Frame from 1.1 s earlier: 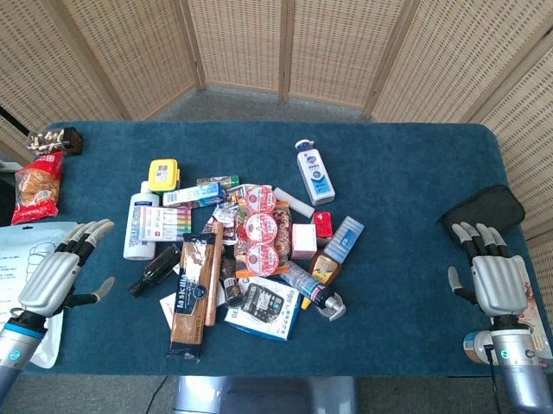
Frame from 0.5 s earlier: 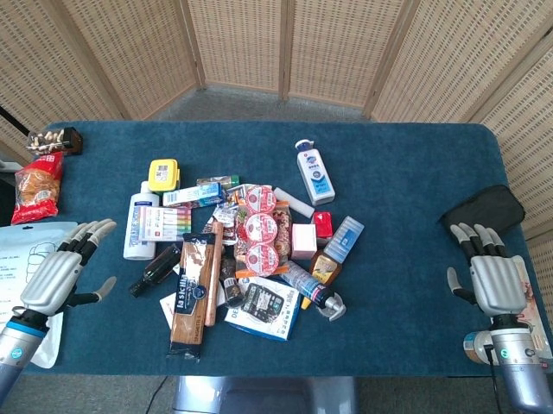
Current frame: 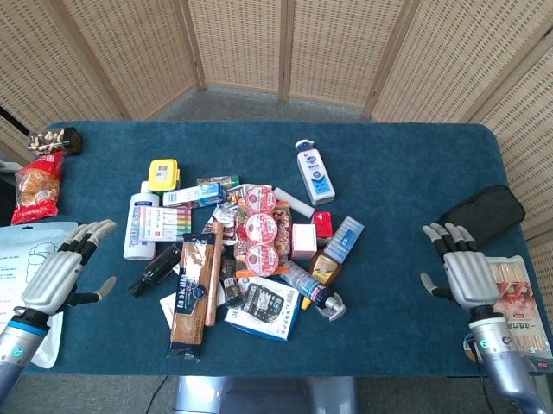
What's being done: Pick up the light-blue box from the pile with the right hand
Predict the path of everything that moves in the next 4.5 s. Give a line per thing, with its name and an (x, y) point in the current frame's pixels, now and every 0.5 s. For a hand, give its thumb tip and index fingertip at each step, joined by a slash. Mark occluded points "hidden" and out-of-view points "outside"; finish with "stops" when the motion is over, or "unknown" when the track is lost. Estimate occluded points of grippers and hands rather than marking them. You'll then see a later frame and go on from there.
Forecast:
light-blue box: (344, 240) (344, 240) (344, 240) (344, 240) (343, 239) (343, 236) (351, 238) (366, 240) (368, 219) (366, 197)
left robot hand: (115, 278)/(116, 223) (113, 276)/(113, 221) (111, 274)/(109, 220) (104, 273)/(100, 217) (96, 273)/(92, 217) (92, 274)/(87, 218) (92, 272)/(87, 216) (99, 271)/(94, 216) stops
right robot hand: (423, 274)/(423, 227) (378, 267)/(374, 220) (364, 273)/(359, 228) (347, 271)/(342, 227) (340, 266)/(334, 223) (335, 254)/(330, 216) (338, 244)/(337, 229) (350, 235)/(351, 223) (353, 214)/(355, 201) (351, 191)/(353, 177)

